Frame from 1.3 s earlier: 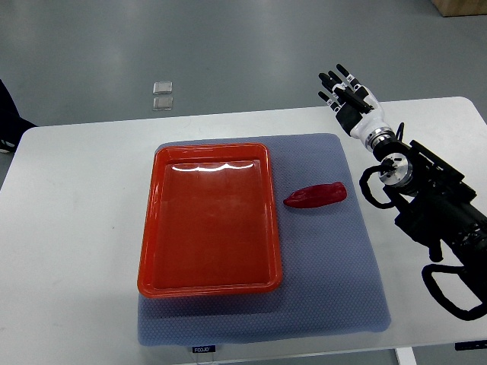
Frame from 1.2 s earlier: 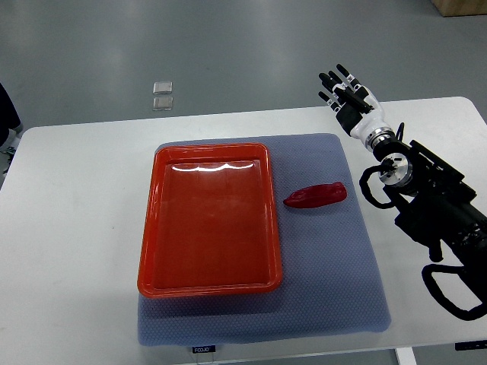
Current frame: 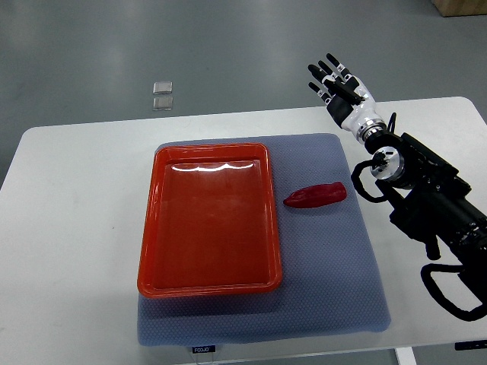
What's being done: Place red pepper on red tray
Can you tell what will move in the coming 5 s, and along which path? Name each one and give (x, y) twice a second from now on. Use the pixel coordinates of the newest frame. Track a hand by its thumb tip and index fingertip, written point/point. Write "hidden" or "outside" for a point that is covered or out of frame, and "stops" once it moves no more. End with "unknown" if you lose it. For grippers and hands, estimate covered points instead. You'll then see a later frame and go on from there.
red pepper: (316, 195) (316, 195) (316, 195) (316, 195) (316, 196) (316, 197) (308, 182) (296, 156) (241, 170) (190, 203) (189, 217)
black and white robot hand: (310, 67)/(328, 56) (288, 75)/(306, 38) (306, 125)/(303, 87) (324, 175)/(300, 136) (330, 198)/(301, 166) (327, 204)/(305, 181) (319, 190)/(300, 172) (307, 165)/(289, 145) (253, 177)/(234, 159) (204, 209)/(184, 191) (203, 225)/(176, 201)

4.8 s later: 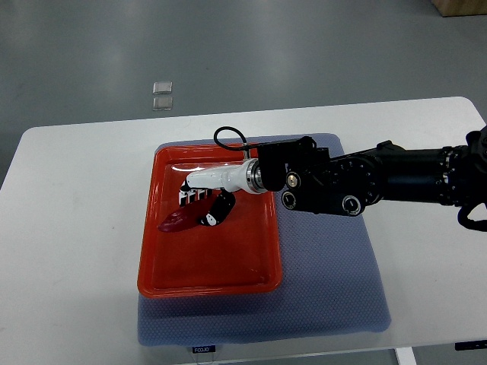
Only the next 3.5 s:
red pepper: (189, 215) (190, 220) (193, 227) stops
black and white robot hand: (202, 222)/(182, 205) (204, 230)/(167, 195) (201, 181)/(172, 136) (226, 94)/(227, 52) (272, 47)/(293, 21) (290, 56)/(312, 37) (308, 65)/(331, 52) (319, 71)/(342, 61)

